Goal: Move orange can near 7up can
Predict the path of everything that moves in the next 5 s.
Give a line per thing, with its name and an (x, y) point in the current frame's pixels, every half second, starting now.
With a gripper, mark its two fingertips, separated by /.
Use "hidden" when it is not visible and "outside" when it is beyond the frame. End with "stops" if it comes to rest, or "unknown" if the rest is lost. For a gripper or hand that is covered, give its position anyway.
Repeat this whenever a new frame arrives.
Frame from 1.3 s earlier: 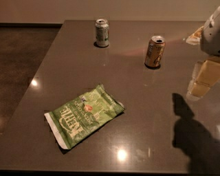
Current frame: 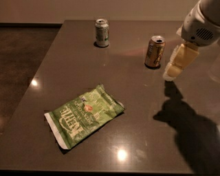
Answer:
orange can: (155, 52) (155, 52) (155, 52) (155, 52) (155, 52) (155, 52) (155, 51) (152, 48) (142, 43) (130, 40) (117, 36)
robot gripper: (168, 79)/(178, 33) (160, 67)/(176, 33) (157, 58)/(172, 35) (153, 57)/(167, 37) (150, 56)/(162, 39) (149, 55)/(158, 41) (151, 51)/(155, 44) (148, 48)/(153, 40) (138, 43)/(143, 36) (126, 40)/(131, 32) (113, 36)/(119, 29)

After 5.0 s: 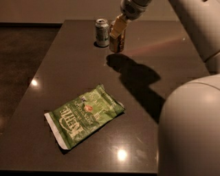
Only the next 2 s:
robot gripper: (113, 36)/(119, 29) (110, 35)/(116, 28) stops

